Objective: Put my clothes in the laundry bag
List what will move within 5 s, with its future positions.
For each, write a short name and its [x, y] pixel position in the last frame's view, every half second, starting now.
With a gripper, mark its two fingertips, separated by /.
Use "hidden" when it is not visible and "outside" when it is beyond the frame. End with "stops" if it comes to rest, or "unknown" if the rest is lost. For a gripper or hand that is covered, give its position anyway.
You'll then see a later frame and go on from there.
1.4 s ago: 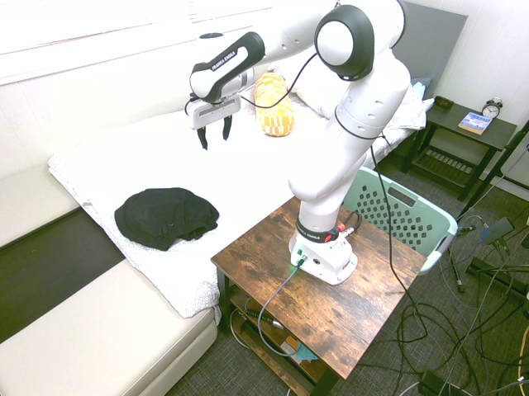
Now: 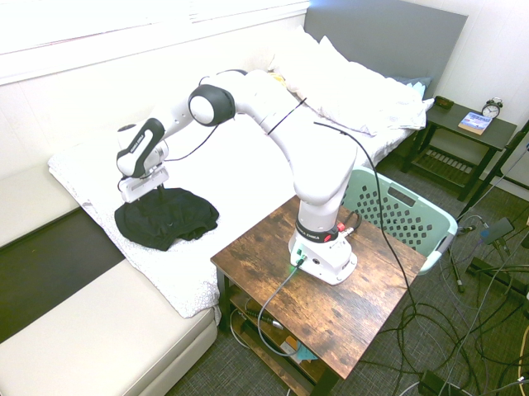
black garment: [166, 218] [166, 219] [166, 219] [169, 221] [169, 220] [169, 196] [224, 120] [332, 124] [400, 152] [396, 187] [388, 236]
robot gripper: [143, 213]/[164, 201] [141, 222]/[161, 210] [143, 224]/[162, 212] [151, 224]/[169, 211] [155, 212]/[164, 206] [157, 172]/[163, 169] [218, 93]/[223, 90] [316, 99]/[320, 96] [393, 128]/[397, 125] [412, 151]/[416, 143] [371, 124]/[383, 113]

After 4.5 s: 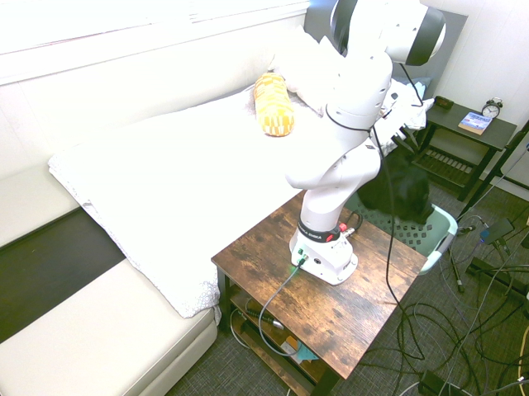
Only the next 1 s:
black garment: [395, 189] [387, 239] [387, 243]
robot gripper: [412, 153]/[417, 144] [368, 122]/[380, 111] [268, 106]/[285, 96]

